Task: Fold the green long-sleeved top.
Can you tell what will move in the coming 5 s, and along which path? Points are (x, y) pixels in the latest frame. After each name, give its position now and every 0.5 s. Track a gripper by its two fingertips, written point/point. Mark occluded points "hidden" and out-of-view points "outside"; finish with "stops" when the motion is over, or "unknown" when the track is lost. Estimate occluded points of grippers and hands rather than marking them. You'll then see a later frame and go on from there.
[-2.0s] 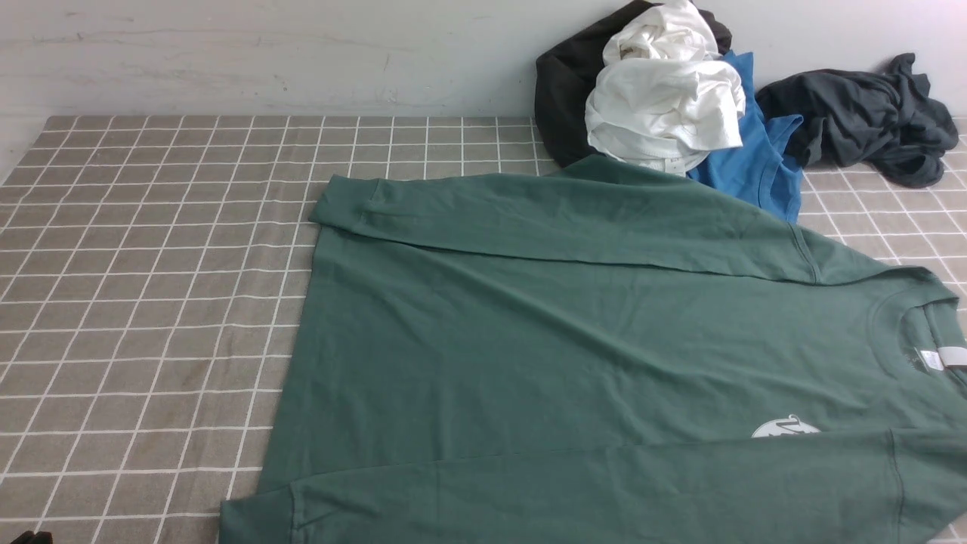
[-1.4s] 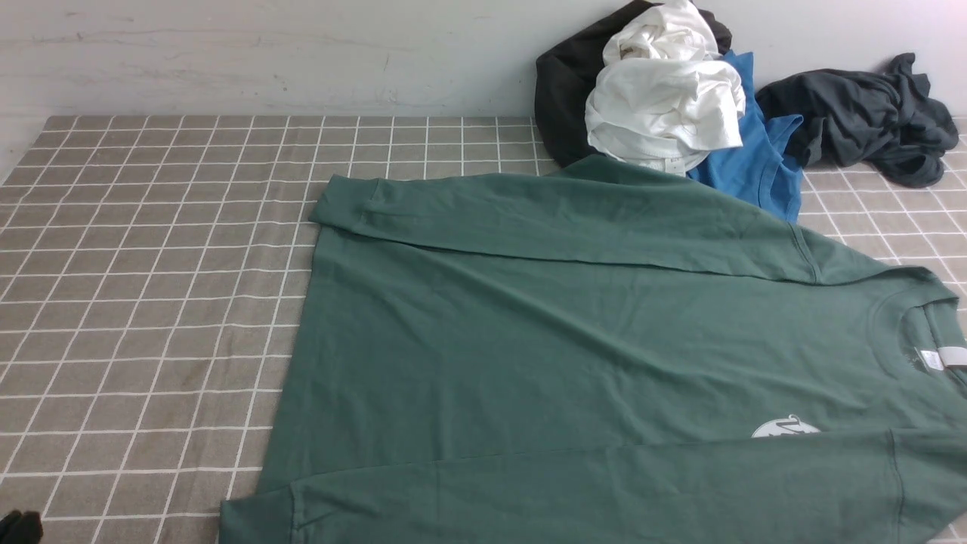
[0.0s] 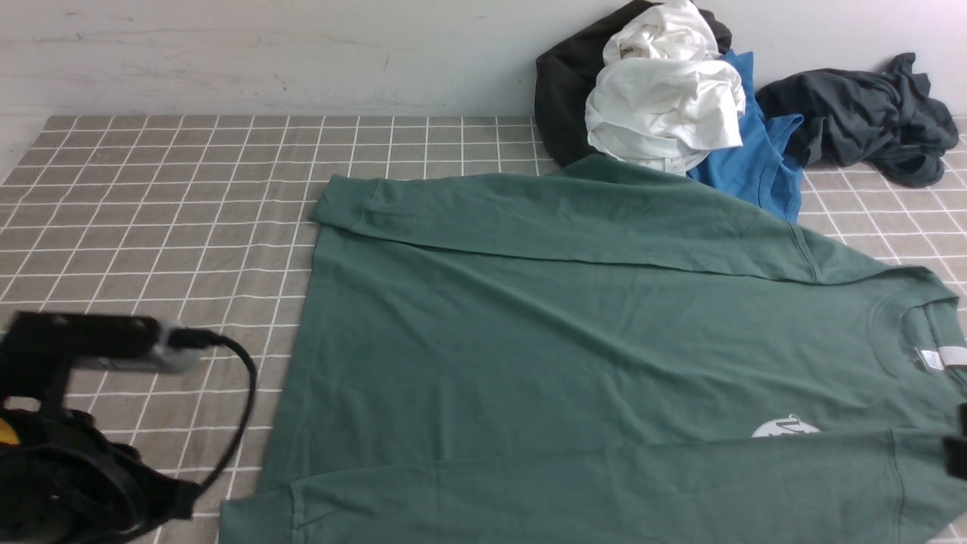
green long-sleeved top: (604, 372) (604, 372) (604, 372) (602, 372) (601, 372) (600, 370) (599, 369) (598, 371) (595, 385) stops
robot's left gripper: (149, 501)/(149, 501) (208, 532)/(247, 530) (263, 453)/(264, 453) (283, 249)/(284, 249) (308, 194)/(335, 195) (305, 215)/(335, 215) (335, 189)/(336, 189) (285, 154)/(287, 154) (217, 370)/(241, 381) outside outside
robot's right gripper: (965, 424)/(965, 424) (806, 424)/(807, 424) (805, 421)/(805, 421) (804, 420)/(805, 419) (803, 416)/(804, 416) (802, 412)/(803, 412) (802, 409)/(802, 409) (802, 410)/(803, 410) (802, 423)/(802, 423) (802, 437)/(803, 437) (797, 442)/(797, 442)

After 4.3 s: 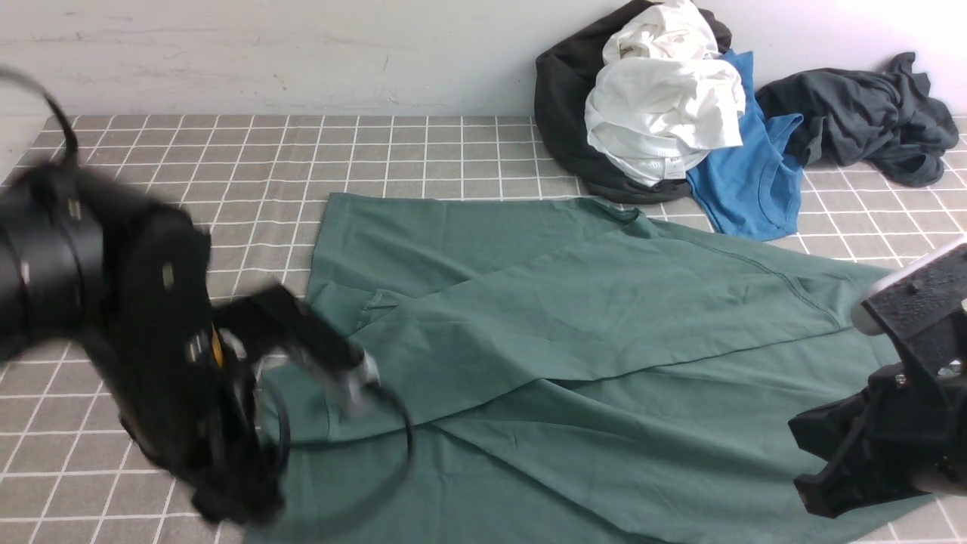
green long-sleeved top: (595, 385) (595, 385) (591, 394) (587, 402) (579, 385) (572, 362) (578, 334) (584, 307) (584, 294) stops
robot's left gripper: (206, 462)/(247, 508) outside outside outside outside (188, 373)/(191, 375) (288, 165)/(291, 166) (277, 144)/(314, 155) (379, 33)/(395, 39) (222, 42)/(244, 53) (43, 438)/(68, 450)
robot's right gripper: (803, 431)/(803, 430) (796, 440)/(797, 439) (827, 454)/(828, 453) outside/(916, 507) outside/(879, 514) (890, 394)/(891, 393) (781, 240)/(782, 239) (741, 220)/(764, 209) (627, 264)/(627, 263) (619, 207)/(619, 207) (808, 239)/(808, 239)

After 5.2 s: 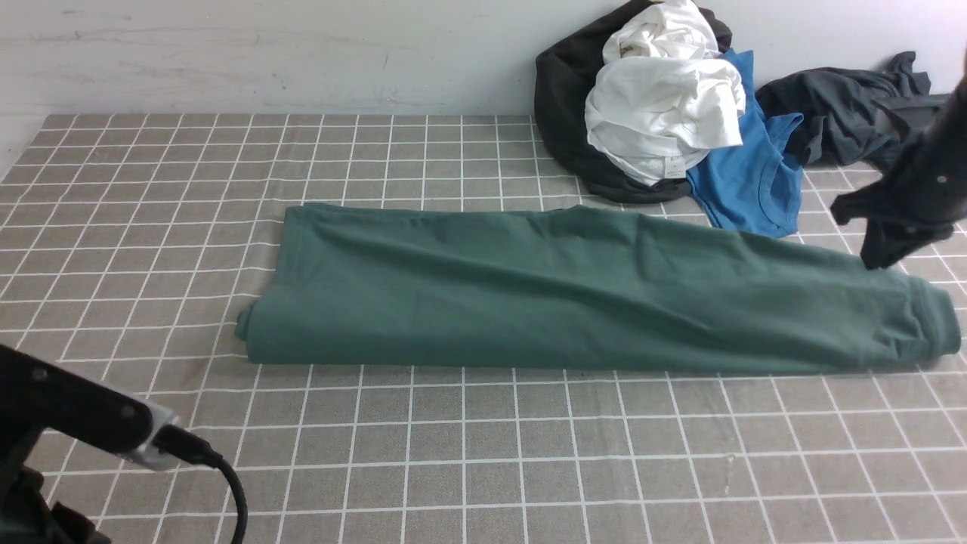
green long-sleeved top: (583, 293) (583, 293) (584, 293) (586, 294) (588, 292) (586, 286) (523, 296) (511, 298) stops
robot's left gripper: (58, 541)/outside (114, 494)/(137, 502) (114, 499)/(136, 508) (114, 500)/(136, 508) (115, 497)/(137, 506) (137, 506)/(159, 513) (135, 515)/(158, 522) (104, 466)/(128, 474) outside/(14, 485) outside outside
robot's right gripper: (869, 269)/(879, 268) (906, 337)/(958, 344) (922, 334)/(927, 335) (902, 346)/(948, 352) (961, 319)/(965, 319) (767, 110)/(772, 110) (379, 252)/(389, 251) (381, 245)/(406, 238) (394, 181)/(394, 181) (681, 189)/(681, 189) outside

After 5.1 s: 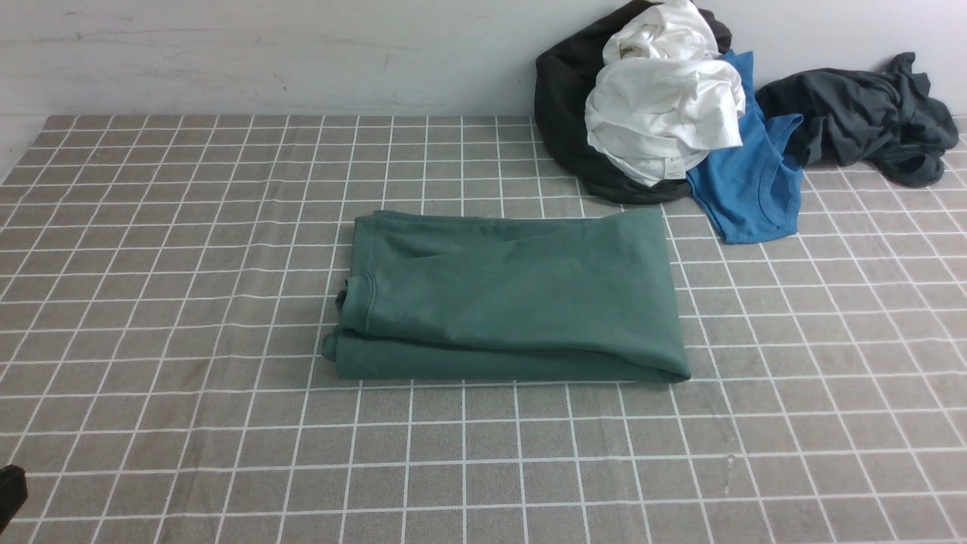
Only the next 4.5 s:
robot's left gripper: outside outside outside/(1, 495) outside/(1, 495) outside/(2, 498) (32, 523)/(59, 528) outside stops
robot's right gripper: outside (962, 515)/(962, 515) outside stops

